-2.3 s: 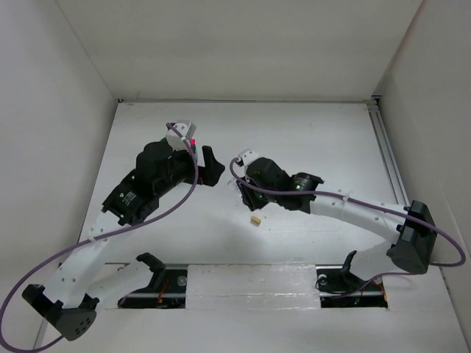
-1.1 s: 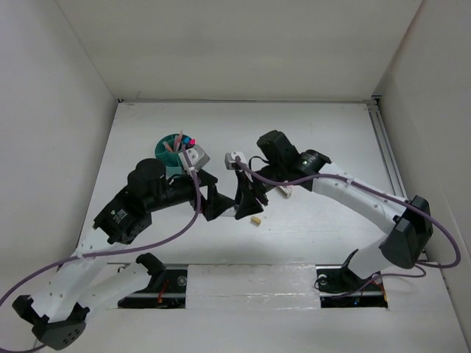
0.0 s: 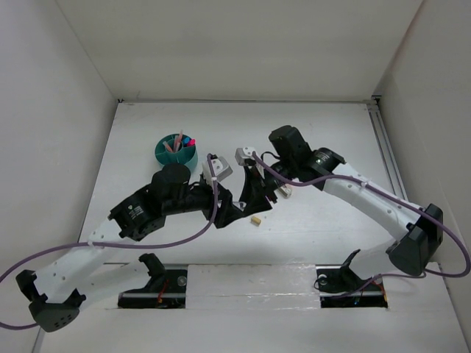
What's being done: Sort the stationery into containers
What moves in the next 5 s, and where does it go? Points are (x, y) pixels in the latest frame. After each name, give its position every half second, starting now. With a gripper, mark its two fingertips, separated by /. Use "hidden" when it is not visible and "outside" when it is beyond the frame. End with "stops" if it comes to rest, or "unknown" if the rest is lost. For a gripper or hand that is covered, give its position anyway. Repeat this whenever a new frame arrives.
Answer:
clear bottle with blue cap: (239, 205) (238, 203) (237, 202) (236, 201) (235, 197) (228, 188) (222, 177) (215, 167) (214, 170) stops
robot's left gripper: (232, 196)/(243, 213) (232, 196)/(243, 212) (223, 187)/(240, 206) (225, 189)/(237, 202) (226, 190)/(237, 202) (215, 180)/(237, 198) (196, 171)/(223, 168) (198, 171)/(218, 159) (196, 165)/(211, 154) (198, 165)/(212, 156) (206, 165)/(213, 160)
robot's right gripper: (241, 214)/(238, 207) (243, 210)/(240, 202) (240, 211)/(238, 203) (239, 211)/(237, 204) (239, 204)/(237, 196) (235, 201)/(234, 194) (221, 180)/(225, 176) (212, 174)/(217, 171) (210, 178)/(216, 174) stops

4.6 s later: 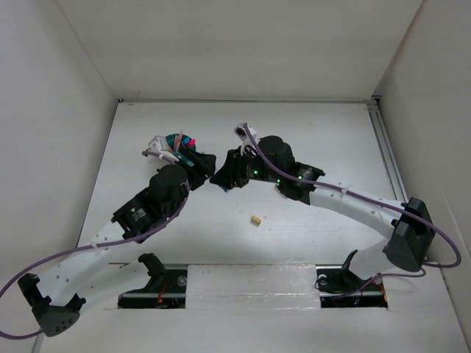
clear bottle with blue cap: (213, 171) (214, 172) (214, 172) (210, 168) (206, 162) (203, 157) hidden hidden hidden hidden hidden
robot's left gripper: (199, 165)/(212, 156) (207, 165)/(213, 161) (208, 165)/(213, 161) (201, 162)/(207, 158) (198, 154)/(204, 150) (197, 154)/(203, 149) (199, 141)/(206, 137) (151, 129)/(157, 124) (140, 141)/(145, 136) (128, 135)/(132, 129) (134, 128)/(139, 123)
robot's right gripper: (210, 179)/(215, 177) (210, 180)/(216, 177) (210, 180)/(215, 177) (205, 182)/(220, 174) (210, 184)/(224, 177) (220, 192)/(230, 182) (224, 186)/(233, 176) (243, 185)/(256, 173) (250, 195)/(264, 180) (250, 200)/(263, 185) (248, 203)/(262, 188)

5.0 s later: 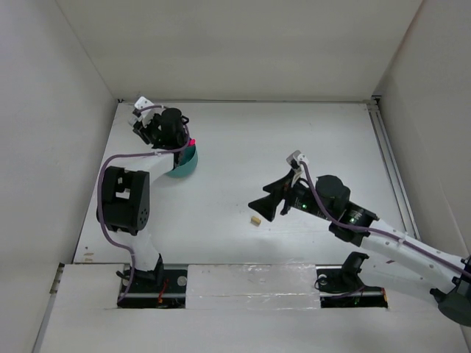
robot's left gripper: (135, 128)/(139, 123) (143, 127)/(147, 122) (146, 135)/(150, 130) (147, 139)/(151, 134) (149, 139)/(153, 134) (152, 139)/(157, 135) (154, 139)/(159, 134) (158, 139)/(164, 134) (157, 143)/(167, 136) (140, 143)/(156, 118) (150, 171)/(169, 147)

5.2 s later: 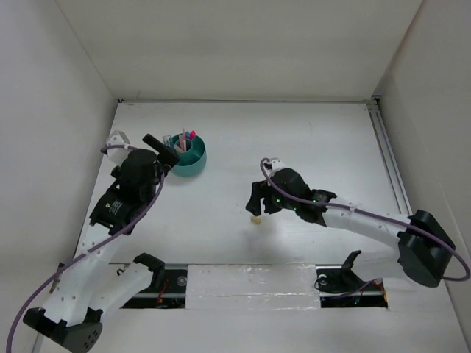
small yellow eraser: (255, 220) hidden hidden hidden hidden hidden hidden (196, 152) stops
robot's left gripper: (149, 169)/(171, 148) (135, 177)/(162, 160) (136, 175)/(163, 158) (136, 175)/(162, 158) (133, 175)/(159, 158) (130, 176)/(156, 158) (130, 176)/(157, 158) (132, 175)/(158, 157) (132, 174)/(158, 157) (133, 174)/(160, 157) (140, 173)/(167, 159)
robot's right gripper: (246, 207)/(262, 202) (248, 219)/(262, 215) (251, 220)/(258, 218) (247, 214)/(249, 213) (199, 140)/(202, 140) (204, 139)/(206, 138) (199, 141)/(201, 141) (190, 145)/(201, 142) (201, 142)/(215, 139) (261, 165)/(278, 164) (279, 182)/(297, 184)

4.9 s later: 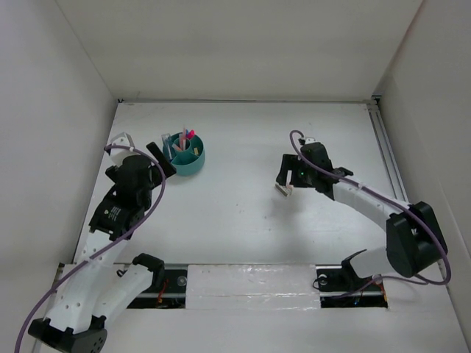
pink mini stapler: (283, 188) (283, 188) (280, 186) (270, 182) hidden hidden (255, 182) (249, 183) (235, 180) (219, 178) (206, 177)
robot's left gripper: (139, 174)/(166, 159) (141, 173)/(169, 159) (141, 173)/(169, 159) (142, 172)/(169, 159) (141, 172)/(169, 159) (141, 172)/(169, 159) (141, 172)/(169, 159) (156, 171)/(182, 160) (194, 183)/(211, 172) (199, 169)/(209, 160) (200, 171)/(209, 163)
robot's right gripper: (277, 179)/(295, 180) (275, 190)/(294, 191) (273, 188)/(287, 189) (264, 186)/(276, 186) (252, 183)/(267, 182) (253, 180)/(262, 179) (252, 181)/(260, 180) (253, 198)/(262, 196) (236, 182)/(243, 178) (215, 190)/(222, 186) (203, 185)/(210, 180)

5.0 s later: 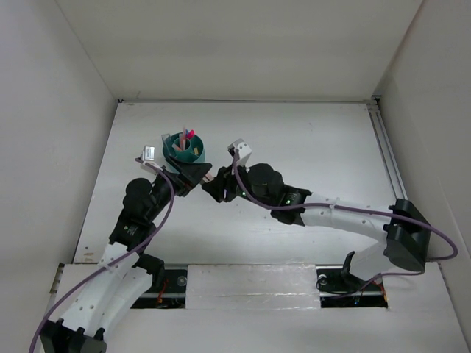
pink mini stapler: (206, 176) (201, 175) (196, 170) (188, 160) hidden hidden hidden hidden hidden hidden hidden
robot's left gripper: (200, 171)/(209, 164) (200, 168)/(203, 166) (200, 165)/(204, 163) (180, 152)/(184, 149) (165, 139)/(169, 134) (176, 154)/(180, 149) (167, 156)/(170, 151) (167, 158)/(170, 153) (167, 158)/(170, 152) (168, 154)/(170, 149) (170, 152)/(172, 147)
robot's right gripper: (202, 185)/(210, 180) (197, 182)/(205, 177) (192, 184)/(213, 172) (208, 181)/(231, 170) (229, 180)/(252, 170) (232, 183)/(256, 174) (232, 186)/(256, 175) (231, 189)/(254, 176) (230, 191)/(253, 177) stops

